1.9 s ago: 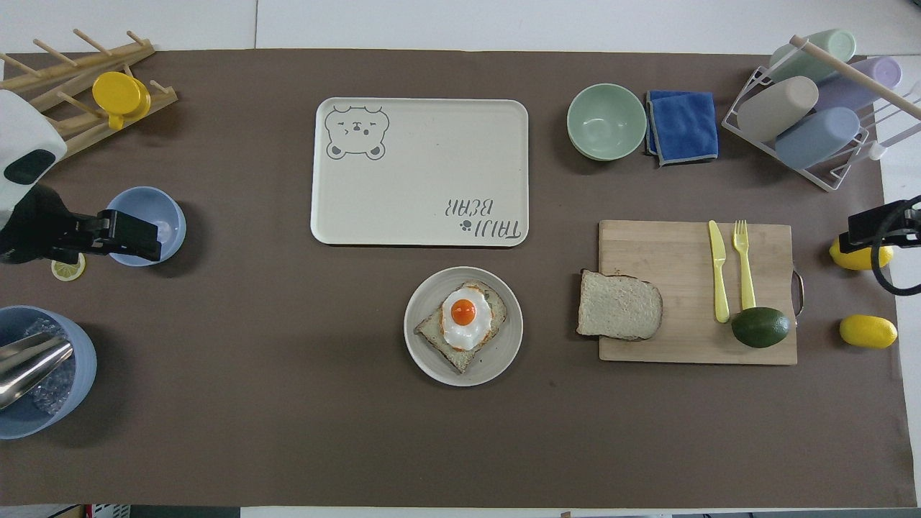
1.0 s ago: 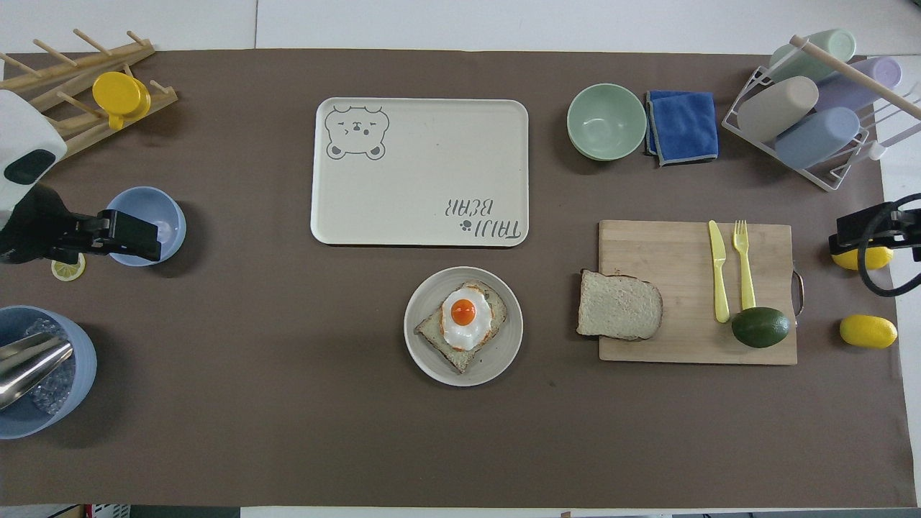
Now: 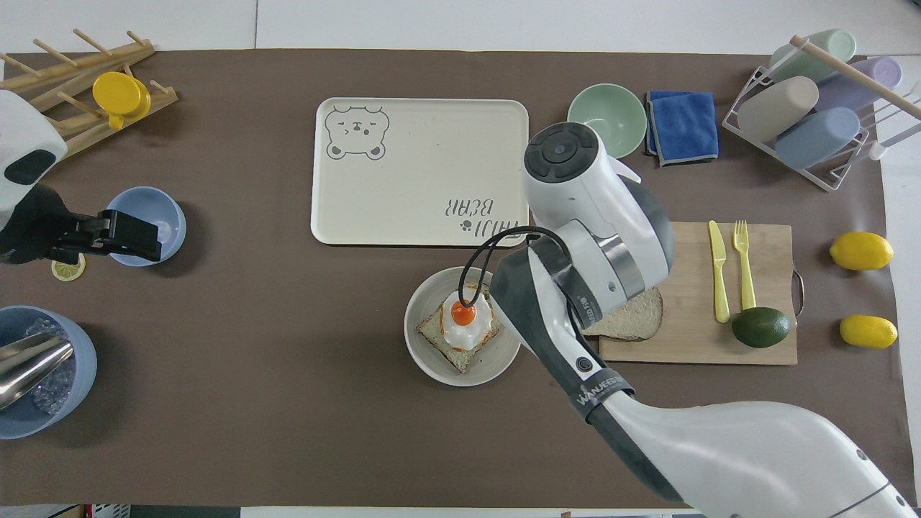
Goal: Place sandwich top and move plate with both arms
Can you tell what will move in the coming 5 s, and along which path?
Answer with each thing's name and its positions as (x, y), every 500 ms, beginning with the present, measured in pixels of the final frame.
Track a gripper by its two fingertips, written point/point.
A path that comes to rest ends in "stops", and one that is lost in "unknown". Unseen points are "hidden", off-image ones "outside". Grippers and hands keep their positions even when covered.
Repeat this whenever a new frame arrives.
plain bread slice: (619, 307) (619, 307) (619, 307) (621, 307) (621, 303) (533, 299) (484, 298) (471, 312) stops
robot's left gripper: (152, 249)/(73, 253) (152, 249)/(73, 253) (152, 249)/(73, 253) (152, 249)/(73, 253) (152, 249)/(73, 253) (152, 249)/(73, 253) (152, 249)/(73, 254) (152, 251)/(73, 255) (152, 251)/(73, 255) (153, 250)/(74, 254) (252, 263)/(180, 265)
robot's right gripper: (610, 256)/(553, 260) (604, 279)/(556, 284) (606, 296)/(566, 300) (608, 308)/(578, 312) (598, 307)/(591, 308) (526, 303)/(522, 304) (460, 308)/(456, 308) (442, 330)/(438, 331) (456, 308)/(418, 311) (642, 241)/(571, 242) (791, 249)/(710, 241)

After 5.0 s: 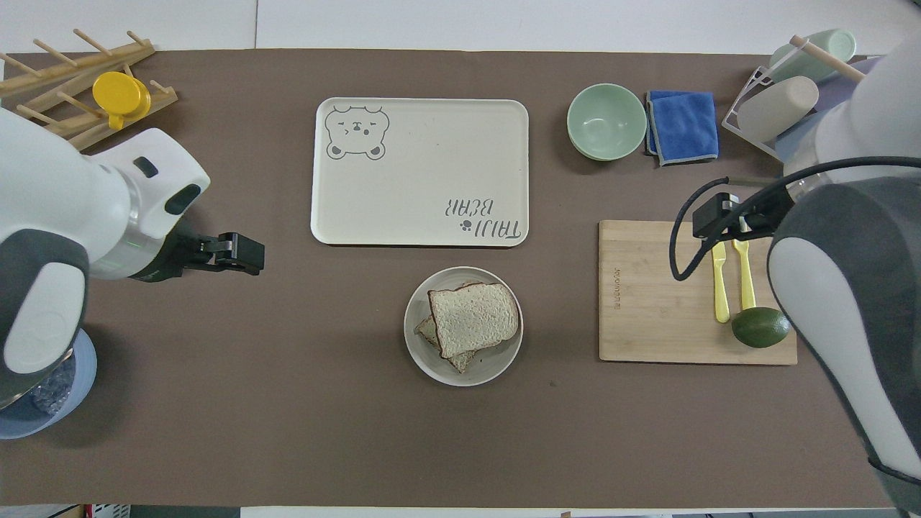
plain bread slice: (472, 318) (472, 318) (472, 318) (472, 318) (472, 318) (471, 315) (470, 310) (468, 291) (447, 236) (429, 182) (419, 147)
round white plate: (463, 327) (463, 327) (463, 327) (463, 327) (463, 327) (462, 324) (460, 319) (456, 301) (438, 249) (422, 197) (413, 161)
bread slice with fried egg: (462, 327) (462, 327) (462, 327) (462, 327) (462, 327) (460, 324) (458, 320) (453, 303) (434, 252) (420, 200) (412, 164)
robot's left gripper: (252, 263)/(180, 265) (363, 295)/(305, 294) (411, 312)/(359, 312) (417, 314)/(379, 315) (411, 317)/(395, 318) (407, 318)/(405, 318) (407, 316)/(405, 317) (401, 300)/(399, 301) (374, 250)/(372, 251) (363, 201)/(361, 201) (354, 167)/(352, 167)
robot's right gripper: (791, 249)/(710, 241) (877, 251)/(794, 243) (871, 246)/(788, 241) (915, 247)/(832, 242) outside/(841, 223) outside/(846, 229) outside/(849, 236) outside/(848, 226) outside/(841, 224) stops

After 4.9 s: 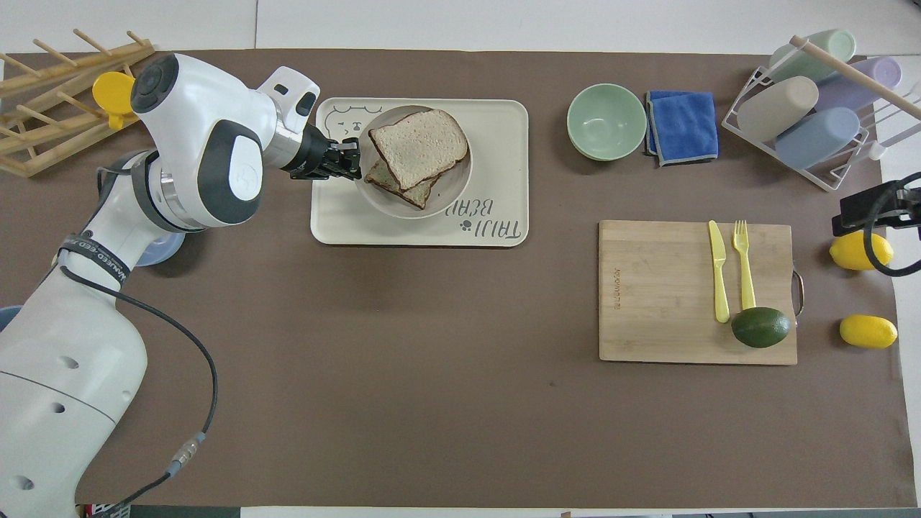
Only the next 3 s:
robot's left gripper: (356, 169)/(354, 170) (357, 166)/(355, 166) (365, 158)/(337, 168) (281, 130)/(229, 145) (181, 169)/(111, 180) (133, 241)/(52, 247) (136, 240)/(54, 244)

